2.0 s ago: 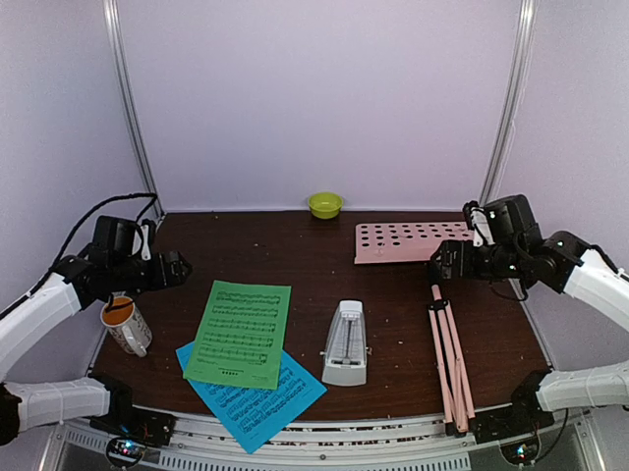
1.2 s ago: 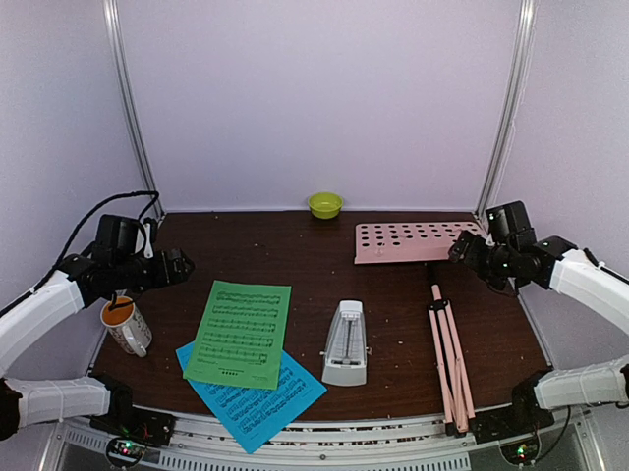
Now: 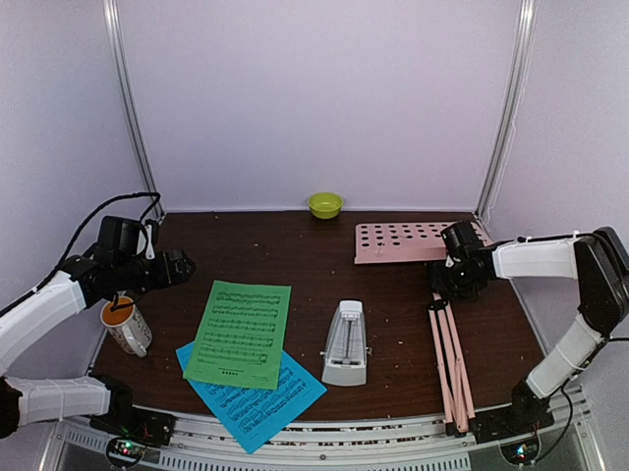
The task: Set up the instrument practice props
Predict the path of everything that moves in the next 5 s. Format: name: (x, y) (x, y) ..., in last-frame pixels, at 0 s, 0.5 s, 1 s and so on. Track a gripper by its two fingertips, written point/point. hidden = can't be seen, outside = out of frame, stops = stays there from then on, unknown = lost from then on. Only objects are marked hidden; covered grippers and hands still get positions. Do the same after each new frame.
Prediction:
pink music stand: (434, 292) (434, 292) (435, 291) (430, 291) (429, 291) (443, 288) (447, 233) (437, 187) (407, 167) (400, 157) (398, 149)
robot's left gripper: (164, 276)/(195, 267) (164, 277)/(195, 267) (162, 277)/(194, 267) (162, 277)/(194, 268) (160, 275)/(192, 266) (162, 275)/(193, 266) (173, 249)/(202, 243) (219, 150)/(233, 151) (286, 132)/(302, 127) (308, 121)/(315, 114) (325, 117)/(326, 116)
robot's right gripper: (430, 285)/(447, 289) (427, 287)/(442, 290) (429, 285)/(439, 287) (427, 289)/(437, 291) (429, 289)/(437, 291) (443, 285)/(452, 286) (445, 238)/(453, 240) (436, 195)/(445, 196) (412, 191)/(422, 189) (407, 187)/(417, 185) (403, 183)/(413, 181)

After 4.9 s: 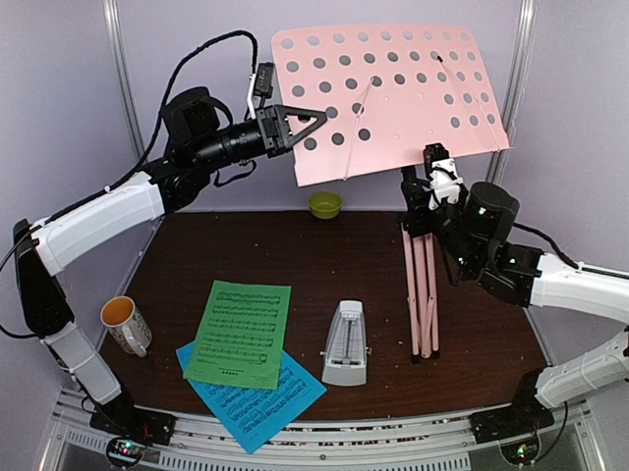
pink music stand: (398, 150) (399, 142) (400, 138) (401, 136) (405, 134) (382, 121) (355, 122) (364, 121) (367, 120) (373, 119) (373, 119)
robot's left gripper: (324, 121)/(326, 118) (327, 109)/(327, 109) (331, 101)/(331, 100) (331, 100)/(331, 100) (332, 99)/(332, 99) (311, 70)/(313, 71) (235, 35)/(246, 40) (198, 117)/(216, 130) (280, 223)/(297, 239) (349, 226)/(361, 244) (368, 238)/(373, 246)
robot's right gripper: (403, 184)/(413, 181) (399, 175)/(418, 171) (405, 176)/(443, 167) (411, 231)/(441, 219) (410, 242)/(416, 239) (386, 225)/(392, 222) (368, 226)/(374, 223) (373, 222)/(379, 220) stops

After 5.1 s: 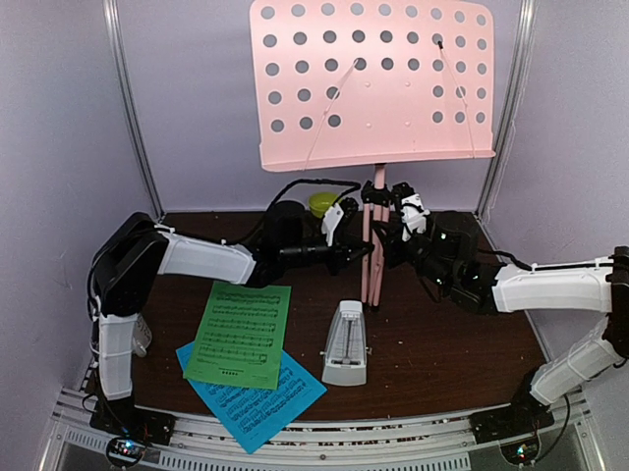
pink music stand: (374, 119) (377, 126) (361, 105) (357, 105) (353, 106) (345, 107) (323, 110) (326, 110) (328, 110) (328, 113) (325, 115)
robot's left gripper: (369, 243)/(371, 246) (355, 243)/(357, 247) (344, 231)/(346, 235) (330, 233)/(332, 237) (327, 235)/(329, 238) (326, 236)/(328, 239) (317, 231)/(319, 234) (319, 231)/(321, 233) stops
robot's right gripper: (376, 222)/(382, 219) (370, 225)/(375, 222) (367, 212)/(371, 209) (359, 213)/(364, 211) (354, 215)/(359, 212) (352, 218)/(360, 213) (358, 253)/(381, 237) (338, 258)/(350, 246) (345, 269)/(352, 261) (344, 266)/(350, 259) (351, 268)/(354, 266)

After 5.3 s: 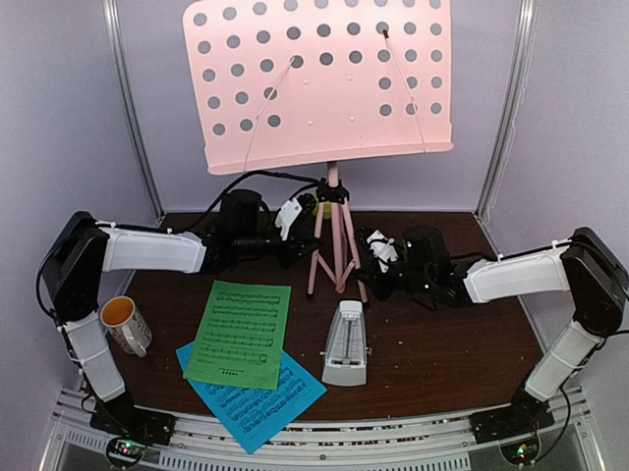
pink music stand: (323, 117) (321, 116) (323, 116) (328, 115) (337, 108) (341, 106) (343, 107) (343, 107) (341, 106) (348, 105) (354, 106)
robot's left gripper: (318, 239)/(321, 242) (317, 242)/(319, 246) (310, 253)/(312, 257) (310, 252)/(312, 255) (316, 231)/(318, 234) (315, 229)/(318, 232) (296, 223)/(307, 237) (299, 244)/(310, 260) (306, 252)/(311, 259) (301, 259)/(303, 261) (288, 267)/(290, 270)
robot's right gripper: (357, 272)/(360, 269) (364, 277)/(368, 274) (377, 283)/(380, 281) (378, 283)/(381, 280) (374, 264)/(377, 261) (373, 261)/(376, 259) (373, 261)/(376, 259) (367, 271)/(381, 261) (368, 272)/(375, 268) (373, 277)/(376, 275) (385, 297)/(389, 295)

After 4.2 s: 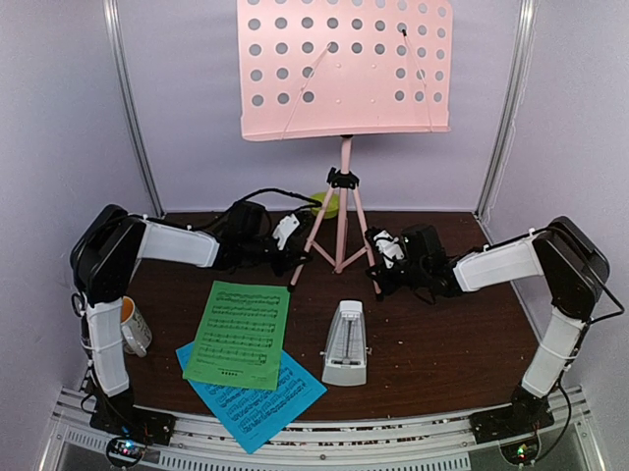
pink music stand: (344, 105) (351, 106) (357, 106) (355, 104) (345, 106) (340, 100) (337, 101) (337, 104) (335, 101) (332, 103) (328, 104)
robot's left gripper: (309, 256)/(310, 258) (296, 260)/(298, 263) (288, 270)/(289, 272) (292, 245)/(294, 247) (278, 264)/(280, 267) (278, 258)/(280, 261) (275, 252)/(277, 255) (275, 261)/(277, 264) (270, 254)/(272, 256) (230, 254)/(247, 259) (188, 229)/(218, 230)
robot's right gripper: (370, 272)/(373, 269) (379, 286)/(383, 283) (385, 298)/(389, 296) (379, 273)/(384, 271) (385, 291)/(389, 289) (381, 291)/(386, 289) (382, 283)/(386, 281) (383, 296)/(388, 293) (372, 292)/(377, 290) (370, 291)/(390, 284) (384, 259)/(417, 249)

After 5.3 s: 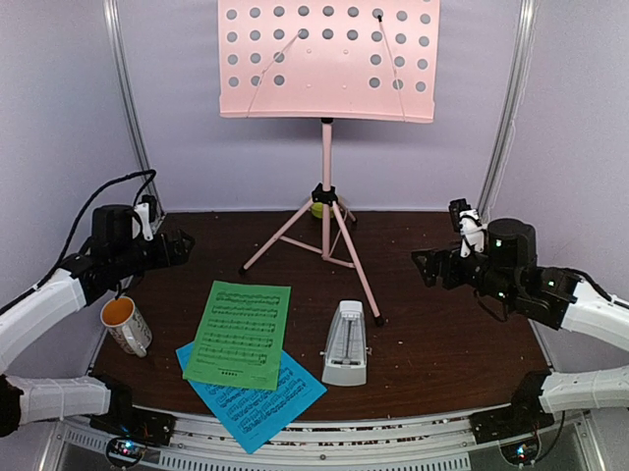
green sheet music: (239, 334) (239, 334) (239, 334) (239, 334) (239, 334) (239, 334) (243, 333) (244, 330) (243, 338) (268, 365) (304, 398)
robot's left gripper: (163, 246)/(194, 241) (171, 296)/(202, 291) (185, 332)/(217, 328) (205, 302)/(236, 299) (217, 298)/(247, 297) (221, 301)/(250, 301) (228, 311)/(255, 312) (232, 311)/(258, 313) (216, 262)/(245, 265) (189, 214)/(208, 233) (235, 263)/(216, 310)
robot's right gripper: (413, 255)/(449, 246) (408, 270)/(438, 257) (334, 319)/(365, 276) (258, 378)/(275, 340) (268, 397)/(275, 371) (270, 399)/(272, 377) (271, 383)/(272, 367) (272, 371)/(272, 370) (272, 341)/(272, 340) (297, 314)/(297, 313) (327, 345)/(327, 344)

